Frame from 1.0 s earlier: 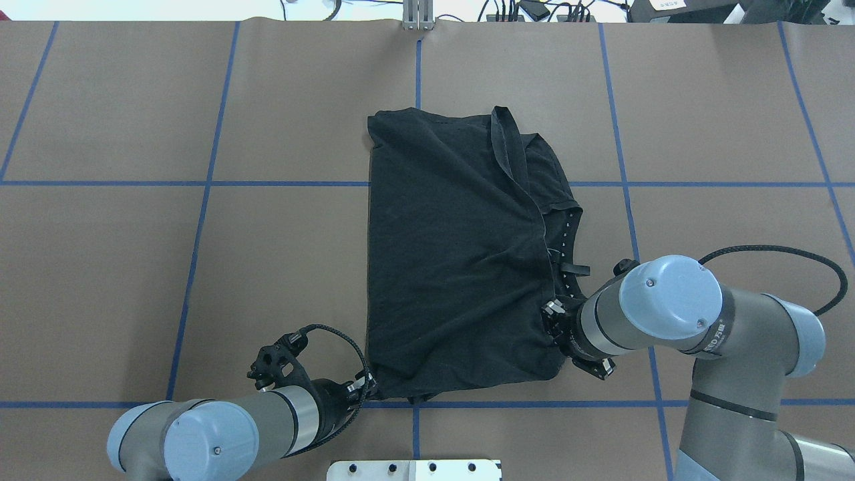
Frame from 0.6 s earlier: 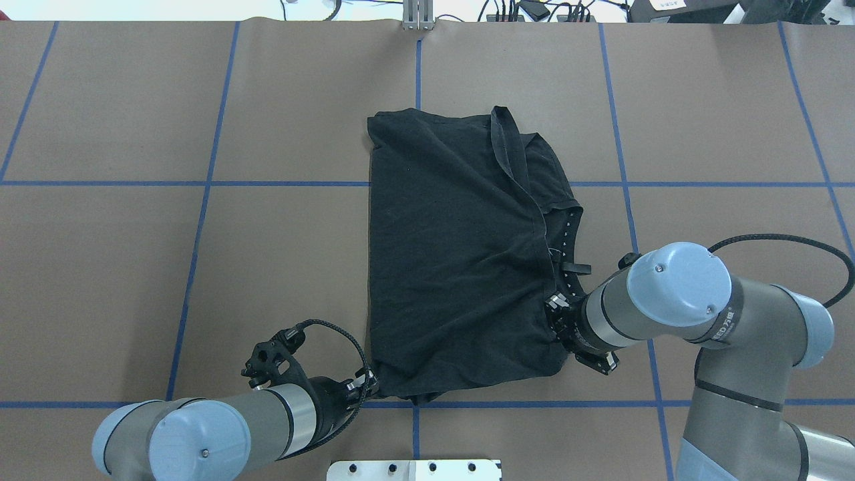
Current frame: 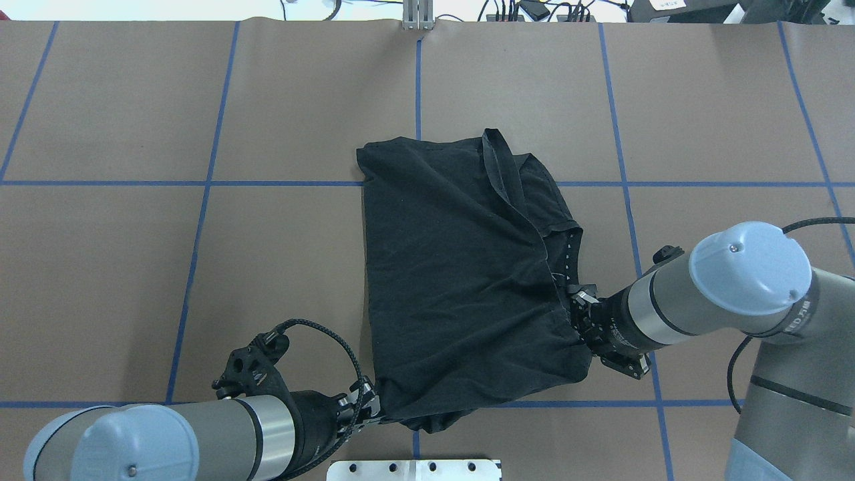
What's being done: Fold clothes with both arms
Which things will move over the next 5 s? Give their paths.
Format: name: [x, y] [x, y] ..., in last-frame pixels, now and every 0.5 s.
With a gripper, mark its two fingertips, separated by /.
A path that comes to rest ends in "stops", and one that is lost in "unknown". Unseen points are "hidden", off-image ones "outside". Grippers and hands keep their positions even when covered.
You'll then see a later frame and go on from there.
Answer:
black T-shirt: [468, 279] [472, 268] [476, 256] [481, 245] [476, 232] [470, 218] stops
robot's left gripper: [378, 408]/[379, 407] [395, 419]/[396, 417] [398, 361]/[400, 359] [378, 260]/[380, 258] [371, 211]/[373, 210] [343, 148]/[356, 132] [321, 141]/[355, 107] [261, 142]/[305, 123] [108, 143]/[155, 150] outside/[3, 177] outside
robot's right gripper: [575, 345]/[578, 348] [594, 343]/[597, 347] [597, 295]/[600, 299] [569, 216]/[572, 219] [544, 168]/[546, 171] [513, 102]/[527, 120] [503, 72]/[533, 106] [566, 72]/[607, 101] [716, 113]/[767, 129] outside outside

